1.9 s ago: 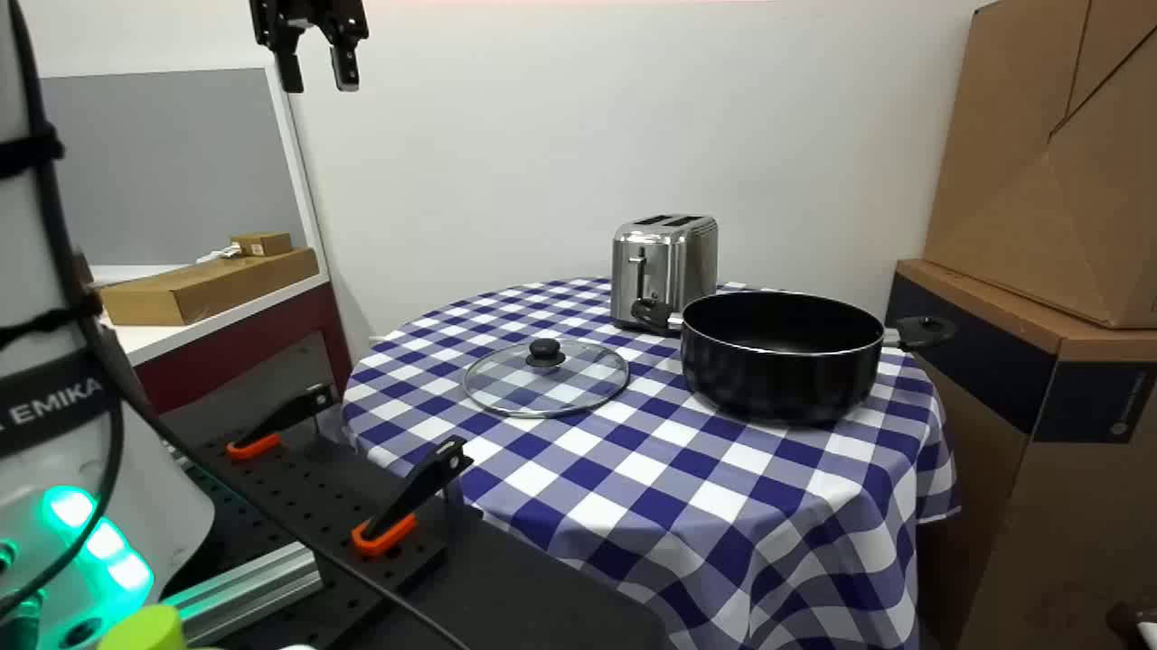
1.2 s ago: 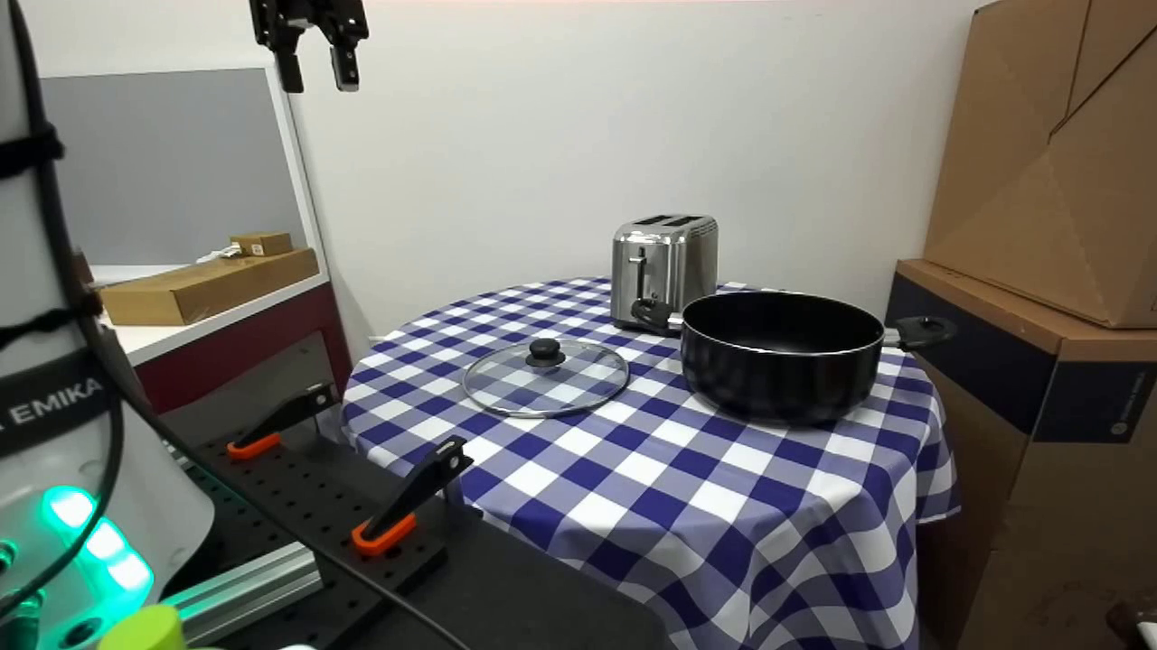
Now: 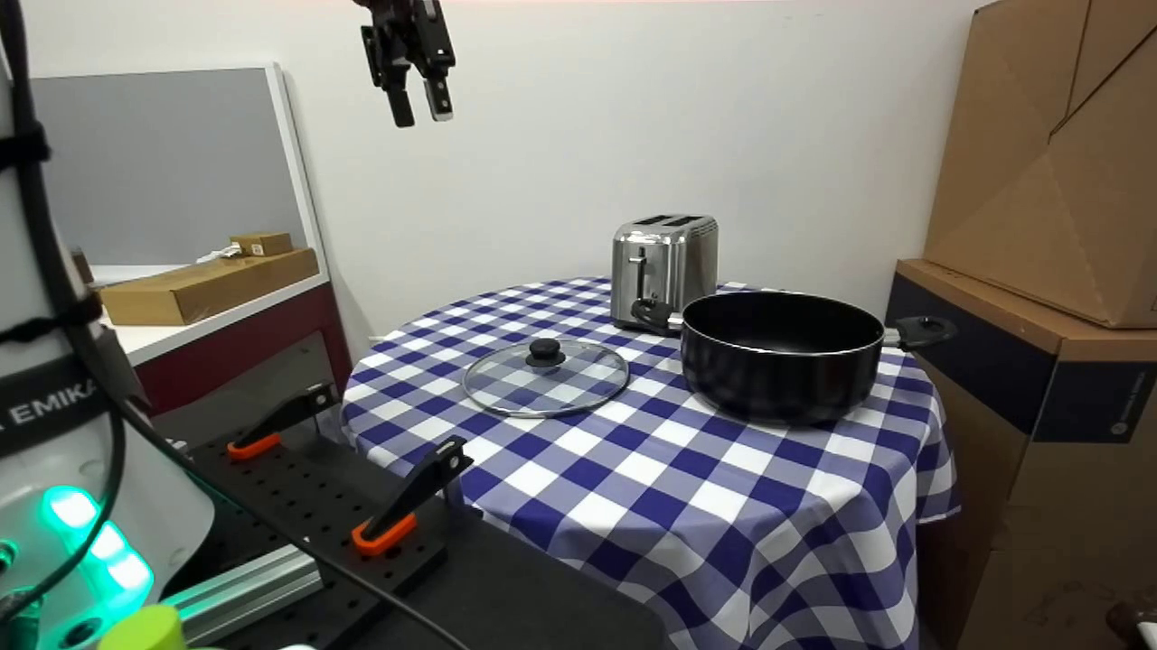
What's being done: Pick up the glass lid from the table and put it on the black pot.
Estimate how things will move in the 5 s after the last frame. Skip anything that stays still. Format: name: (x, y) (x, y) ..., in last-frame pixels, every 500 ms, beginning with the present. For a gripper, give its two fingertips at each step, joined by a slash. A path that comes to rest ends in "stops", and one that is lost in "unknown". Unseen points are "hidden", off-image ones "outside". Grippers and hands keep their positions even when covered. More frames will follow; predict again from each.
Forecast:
glass lid with black knob: (546, 376) (546, 376) (546, 376) (546, 376) (546, 376) (546, 376) (546, 376) (545, 373) (544, 366) (555, 339) (592, 274)
gripper: (447, 120)/(411, 127) (514, 167)/(482, 168) (562, 223)/(529, 220) (566, 271)/(533, 267) (558, 308)/(526, 303) (558, 331)/(529, 324) (552, 351)/(524, 342) (553, 355)/(535, 349) (555, 346)/(538, 342) (543, 332)/(525, 327) (537, 251)/(518, 248)

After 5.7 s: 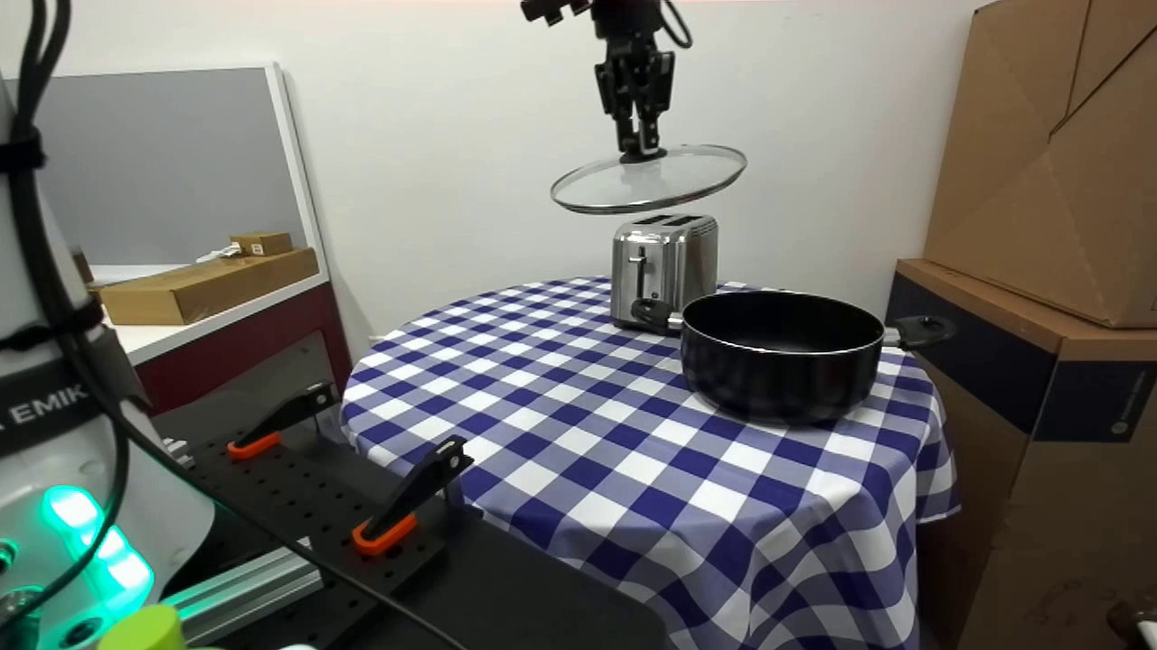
glass lid with black knob: (647, 179) (742, 198) (783, 231) (785, 266) (785, 298) (779, 309) (782, 313) (790, 318) (783, 316) (769, 315) (753, 313)
black two-handled pot: (781, 354) (781, 354) (781, 354) (781, 354) (781, 354) (781, 354) (781, 354) (784, 356) (780, 354) (769, 355) (754, 357)
gripper: (650, 154)/(630, 153) (753, 167)/(730, 165) (782, 206)/(759, 201) (787, 242)/(765, 237) (787, 276)/(765, 269) (781, 288)/(760, 281) (785, 292)/(764, 285) (792, 298)/(771, 290) (787, 298)/(767, 289) (771, 297)/(754, 285) (754, 299)/(739, 286)

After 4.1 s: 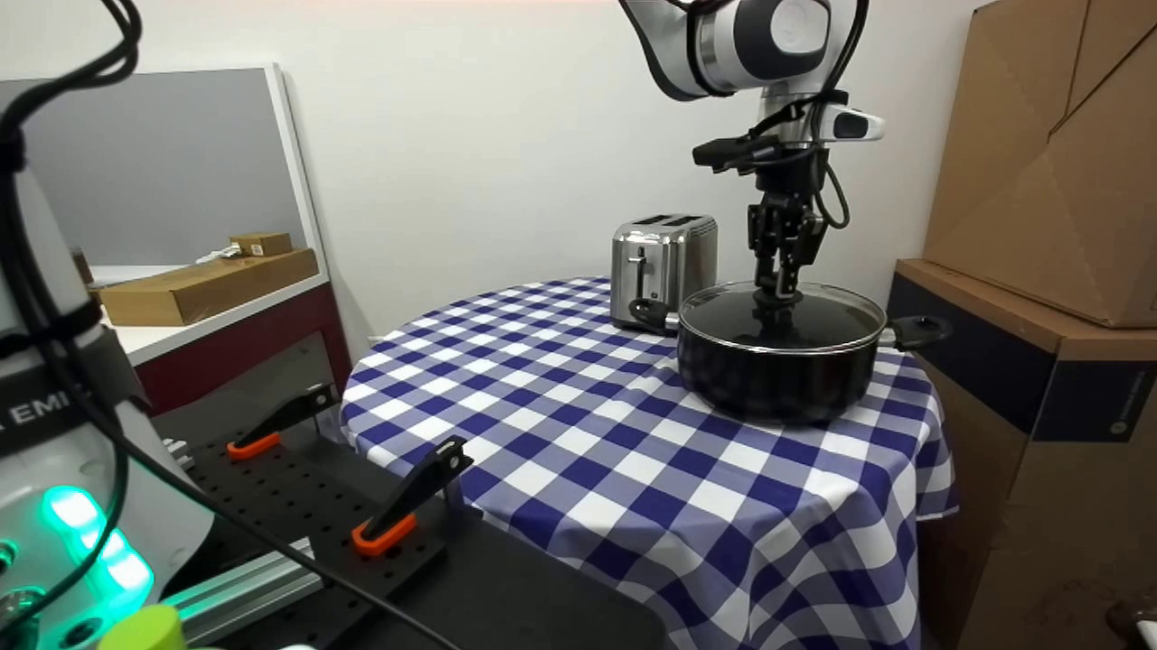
glass lid with black knob: (781, 316) (765, 314) (748, 312) (745, 314) (748, 317) (748, 319) (756, 318) (765, 315) (774, 312) stops
black two-handled pot: (779, 354) (765, 356) (750, 358) (748, 361) (748, 361) (750, 358) (757, 355) (765, 352) (774, 348) stops
gripper: (783, 297)/(764, 288) (768, 297)/(752, 284) (749, 300)/(734, 287) (747, 297)/(732, 286) (751, 296)/(736, 287) (749, 301)/(733, 293) (760, 297)/(744, 290) (768, 296)/(752, 289) (777, 293)/(759, 286) (780, 294)/(760, 287) (772, 294)/(739, 280)

